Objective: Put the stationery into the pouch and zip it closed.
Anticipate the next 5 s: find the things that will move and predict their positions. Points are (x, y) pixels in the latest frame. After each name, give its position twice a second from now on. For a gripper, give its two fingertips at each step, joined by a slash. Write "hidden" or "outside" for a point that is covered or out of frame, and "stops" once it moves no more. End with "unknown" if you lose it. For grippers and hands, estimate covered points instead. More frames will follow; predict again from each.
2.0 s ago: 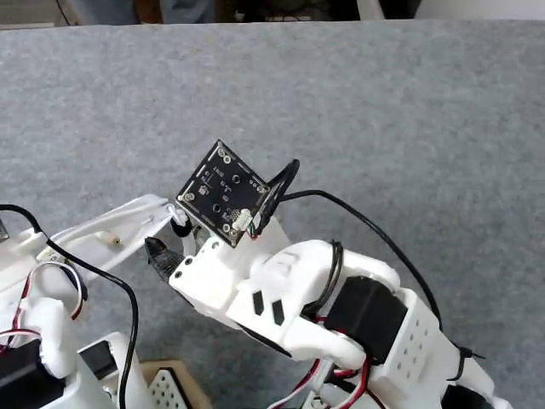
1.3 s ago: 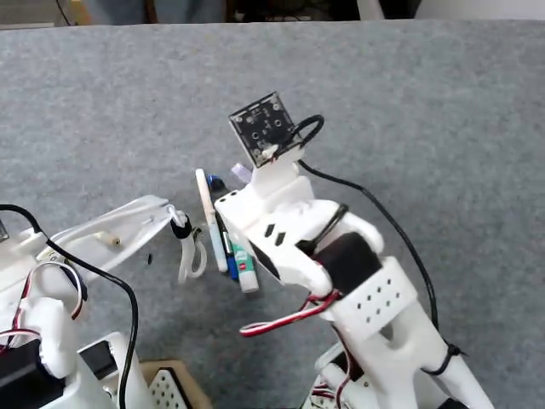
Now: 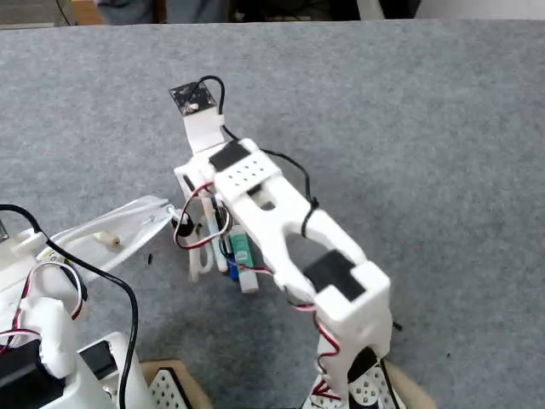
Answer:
blue and black marker: (223, 228) (222, 225) (222, 223) (221, 222) (220, 219) (219, 217) (218, 218) (216, 220) (214, 220) (215, 218) (210, 199)
green and white glue stick: (244, 259) (248, 258) (253, 257) stops
right gripper: (198, 198)/(223, 187) (198, 196)/(222, 187) (199, 195)/(220, 187) (201, 194)/(218, 187) (208, 181)/(226, 176) (211, 173)/(231, 168) (201, 186)/(221, 180) (195, 187)/(215, 181) (196, 188)/(209, 184) (196, 186)/(207, 182) (190, 160)/(201, 156)

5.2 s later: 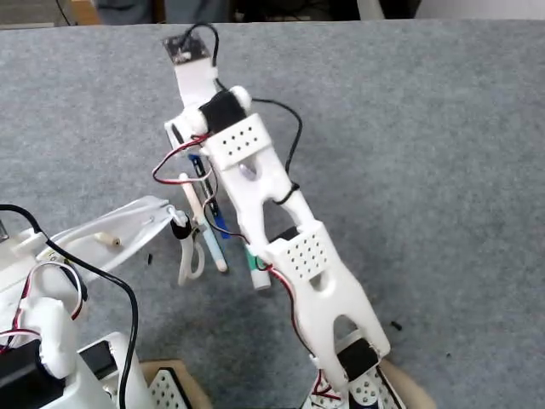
translucent white zipper pouch: (98, 243) (98, 243) (98, 243) (98, 243) (98, 243) (97, 241) (103, 232) (118, 223) (125, 222) (132, 220) (133, 217)
blue and black marker: (207, 187) (227, 138) (238, 125) (230, 178) (174, 195) (116, 192) (103, 164) (125, 137) (139, 146) (152, 154) (159, 171)
left gripper: (58, 264)/(65, 262) (58, 264)/(65, 262) (58, 264)/(65, 262) (58, 264)/(65, 262) (58, 264)/(65, 262) (58, 268)/(64, 266) (63, 259)/(70, 257) (74, 234)/(81, 232) (79, 224)/(86, 222) (83, 214)/(90, 212) (85, 207)/(91, 206)
right gripper: (186, 143)/(197, 139) (205, 86)/(217, 81) (206, 65)/(223, 58) (187, 119)/(208, 106) (128, 134)/(150, 119) (72, 129)/(95, 113) (63, 97)/(88, 83) (95, 68)/(118, 57) (115, 80)/(137, 71) (136, 92)/(156, 85) (150, 127)/(170, 117)

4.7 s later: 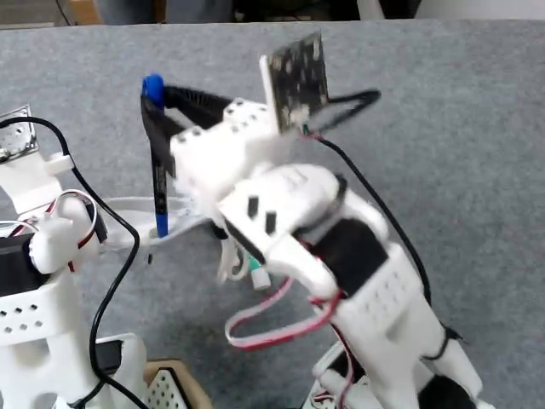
translucent white zipper pouch: (135, 220) (132, 214) (129, 209) (129, 204) (128, 202) (109, 191) (108, 191) (91, 190) stops
blue and black marker: (158, 158) (160, 179) (162, 201) hidden hidden hidden hidden hidden hidden hidden hidden
left gripper: (85, 210)/(92, 208) (84, 206)/(91, 204) (83, 202)/(90, 200) (83, 200)/(89, 199) (79, 198)/(86, 196) (54, 198)/(61, 195) (53, 198)/(60, 195) (34, 201)/(41, 198) (30, 202)/(37, 199) stops
right gripper: (144, 97)/(163, 90) (155, 147)/(174, 135) (165, 197)/(184, 179) (167, 216)/(203, 174) (200, 184)/(243, 160) (221, 171)/(261, 158) (198, 168)/(238, 158) (193, 180)/(224, 169) (194, 183)/(219, 173) (196, 183)/(214, 175) (197, 182)/(209, 177)

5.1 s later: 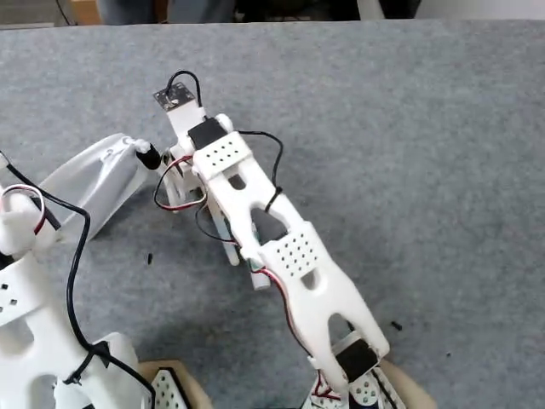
translucent white zipper pouch: (87, 189) (95, 192) (102, 197) (107, 206) (115, 216) (127, 225) (141, 233) (136, 232) (131, 216) (126, 201) (127, 199)
blue and black marker: hidden hidden hidden (106, 219) (114, 222) (128, 226) (145, 227) (141, 224) (133, 214) (125, 204) (124, 202)
pastel pink and blue pen: (218, 216) (209, 198) (200, 176) (205, 150) (233, 155) (225, 166) (176, 167) (118, 160) (122, 141) (126, 123) (139, 121)
left gripper: (30, 202)/(37, 199) (39, 203)/(46, 200) (47, 206)/(54, 203) (54, 214)/(61, 211) (62, 222)/(69, 220) (76, 231)/(83, 229) (95, 241)/(102, 239) (92, 238)/(99, 236) (85, 222)/(92, 220) (78, 206)/(85, 204) (75, 200)/(82, 198)
right gripper: (198, 181)/(208, 177) (186, 158)/(197, 153) (173, 130)/(185, 125) (176, 102)/(193, 93) (208, 105)/(230, 94) (196, 117)/(218, 104) (136, 120)/(157, 105) (78, 112)/(100, 96) (84, 87)/(104, 74) (89, 63)/(109, 52) (104, 61)/(123, 51)

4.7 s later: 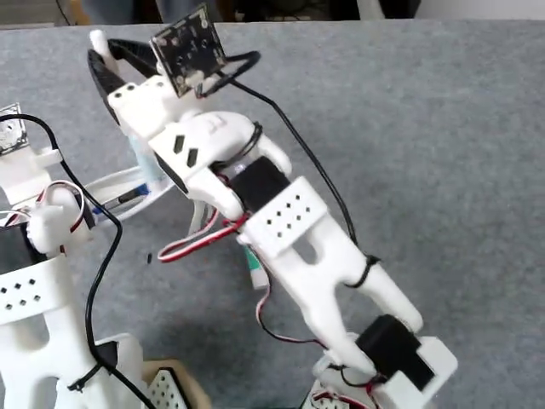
translucent white zipper pouch: (123, 194) (129, 203) (130, 211) (124, 218) (123, 200) stops
blue and black marker: (122, 199) (126, 203) (127, 208) (124, 214) (123, 205) stops
pastel pink and blue pen: (128, 115) (147, 126) (185, 144) (222, 167) (203, 245) (176, 268) stops
lavender rectangular eraser: hidden hidden hidden (255, 184) (255, 184) (255, 184) (255, 184) (255, 184) (254, 184) (254, 183) (251, 173)
right gripper: (91, 54)/(111, 43) (112, 66)/(131, 56) (172, 87)/(192, 80) (245, 114)/(266, 112) (272, 103)/(282, 101) (281, 155)/(296, 151) (252, 178)/(276, 168) (240, 185)/(264, 173) (239, 181)/(258, 170) (238, 176)/(251, 167) (232, 165)/(245, 156)

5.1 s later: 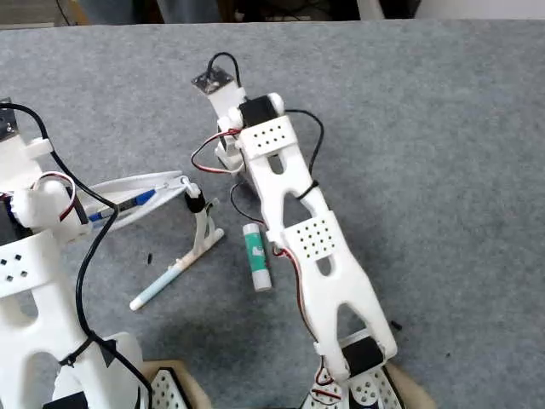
translucent white zipper pouch: (123, 200) (123, 200) (131, 200) (167, 215) (149, 197) stops
blue and black marker: (123, 205) (123, 205) (130, 204) (165, 213) (148, 205) (150, 209) hidden hidden hidden (153, 213) hidden
lavender rectangular eraser: (250, 170) (250, 122) (255, 106) (239, 153) (186, 136) (180, 142) (155, 175) (147, 165) (165, 158) (173, 175) (175, 187)
left gripper: (68, 196)/(75, 194) (68, 196)/(75, 194) (77, 195)/(84, 194) (112, 204)/(119, 203) (92, 183)/(99, 181) (92, 181)/(99, 180) (91, 181)/(98, 180) (92, 181)/(99, 180) stops
right gripper: (230, 162)/(244, 153) (227, 110)/(243, 100) (225, 98)/(249, 81) (207, 147)/(234, 121) (154, 130)/(178, 109) (147, 134)/(174, 118) (123, 172)/(146, 151) (116, 160)/(137, 138) (135, 153)/(158, 135) (147, 171)/(173, 152) (154, 182)/(178, 164)

